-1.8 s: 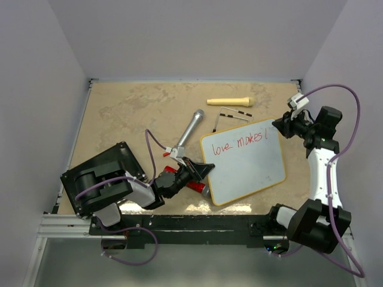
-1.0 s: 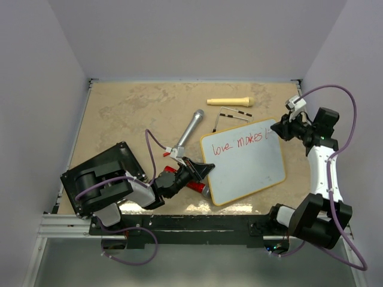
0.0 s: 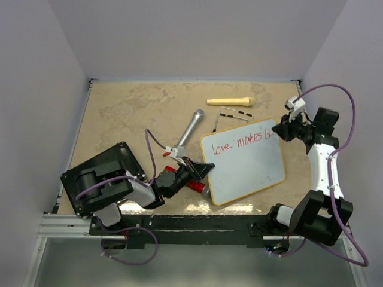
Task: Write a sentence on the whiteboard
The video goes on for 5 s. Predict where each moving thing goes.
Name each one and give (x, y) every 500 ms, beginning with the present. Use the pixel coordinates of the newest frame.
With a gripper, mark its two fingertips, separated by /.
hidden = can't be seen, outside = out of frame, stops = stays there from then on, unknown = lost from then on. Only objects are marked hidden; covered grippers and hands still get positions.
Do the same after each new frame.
robot's right gripper: (273, 128)/(275, 127) (278, 120)/(279, 119) (275, 122)/(277, 121) (274, 128)/(275, 127) (272, 128)/(274, 127) (275, 124)/(276, 123) (275, 125)/(277, 124) (278, 124)/(279, 123) (275, 126)/(277, 125) (277, 124)/(279, 123) (263, 134)/(264, 132)

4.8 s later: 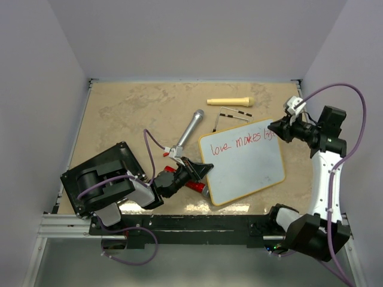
red-ink marker: (274, 128) (265, 139) (258, 148) (254, 151) (251, 151) (233, 155) (227, 154) (223, 154) stops
robot's right gripper: (269, 126)/(271, 124) (257, 140)/(258, 138) (252, 147)/(253, 145) (249, 149)/(249, 147) (245, 150)/(246, 148) (227, 155)/(228, 152) (218, 153)/(219, 151) (217, 152)/(217, 150) (218, 158)/(218, 156) (217, 161)/(218, 159) (217, 152)/(218, 150)

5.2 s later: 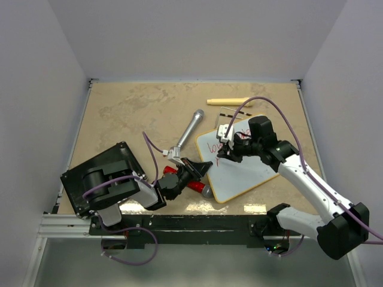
robot's right gripper: (218, 154)/(218, 152) (221, 152)/(222, 150) (223, 150)/(224, 148) (224, 150)/(224, 147) (223, 150)/(223, 148) (219, 150)/(220, 148) (220, 154)/(220, 152) (221, 152)/(222, 150) (221, 161)/(221, 159) (222, 157)/(222, 155) (225, 154)/(225, 152)

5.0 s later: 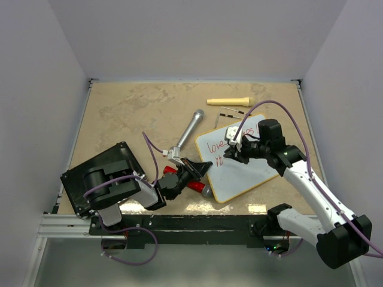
red-ink marker: (229, 155) (230, 154) (230, 154) (230, 154) (230, 154) (229, 154) (228, 154) (230, 150) (231, 147) (231, 148) (232, 151)
robot's right gripper: (224, 154)/(225, 152) (226, 153)/(226, 151) (225, 153)/(226, 151) (226, 153)/(226, 151) (227, 151)/(227, 149) (225, 150)/(226, 148) (223, 155)/(223, 152) (226, 150)/(227, 148) (227, 144)/(228, 142) (226, 148)/(227, 146) (227, 155)/(228, 153)

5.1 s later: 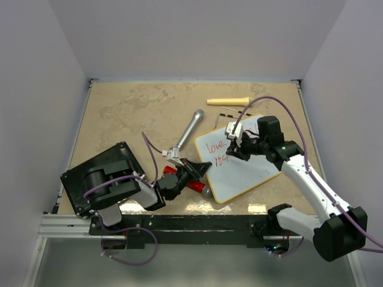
red-ink marker: (232, 152) (232, 150) (234, 153) (237, 150) (239, 151) stops
robot's right gripper: (227, 152)/(228, 150) (228, 148)/(229, 146) (230, 153)/(231, 151) (232, 149)/(233, 147) (235, 149)/(236, 147) stops

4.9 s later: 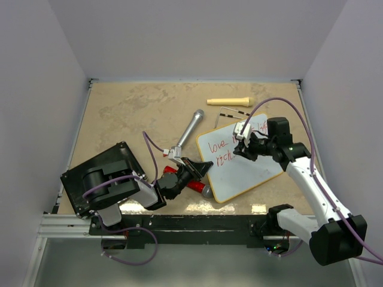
red-ink marker: (239, 152) (244, 147) (245, 144) (243, 143) (243, 145) (244, 146) (244, 145) (245, 143) (246, 142) (246, 145) (246, 146)
robot's right gripper: (234, 151)/(235, 149) (239, 146)/(240, 144) (241, 142)/(242, 140) (239, 141)/(240, 139) (239, 145)/(240, 143) (239, 149)/(240, 147) (241, 141)/(242, 139) (241, 141)/(242, 139) (242, 139)/(244, 137) (242, 142)/(243, 140) (244, 145)/(245, 143)

